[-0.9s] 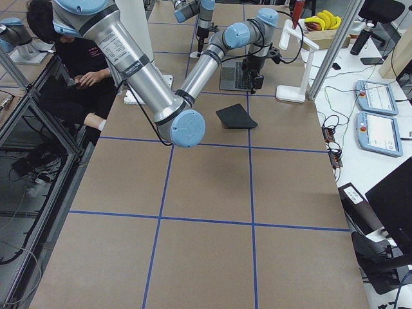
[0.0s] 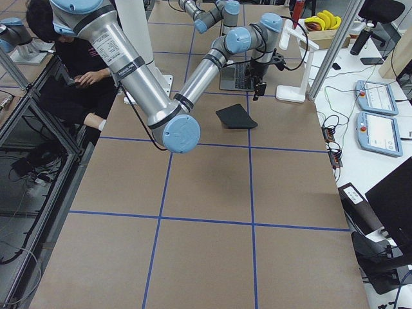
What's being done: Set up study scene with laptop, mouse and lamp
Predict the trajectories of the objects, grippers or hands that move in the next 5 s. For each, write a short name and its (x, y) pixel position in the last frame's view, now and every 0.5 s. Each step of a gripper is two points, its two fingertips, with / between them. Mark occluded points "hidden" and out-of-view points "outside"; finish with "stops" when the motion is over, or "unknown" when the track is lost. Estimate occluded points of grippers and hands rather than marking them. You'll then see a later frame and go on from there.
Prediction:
white computer mouse: (226, 64) (229, 75) (231, 86) (232, 97) (233, 103) (234, 109) (235, 113) stops
robot's left gripper: (225, 62)/(224, 66) (232, 72)/(232, 76) (232, 84)/(232, 89) (233, 95)/(233, 101) (235, 101)/(235, 106) (234, 102)/(234, 108) (232, 98)/(232, 106) (230, 65)/(228, 72) (238, 30)/(234, 36) (244, 3)/(240, 8) outside
robot's right gripper: (247, 88)/(255, 100) (250, 92)/(257, 105) (251, 100)/(258, 113) (251, 101)/(258, 115) (253, 103)/(259, 117) (252, 104)/(258, 118) (250, 105)/(256, 120) (246, 122)/(252, 138) (250, 134)/(253, 152) (241, 157)/(244, 176) (229, 175)/(230, 196)

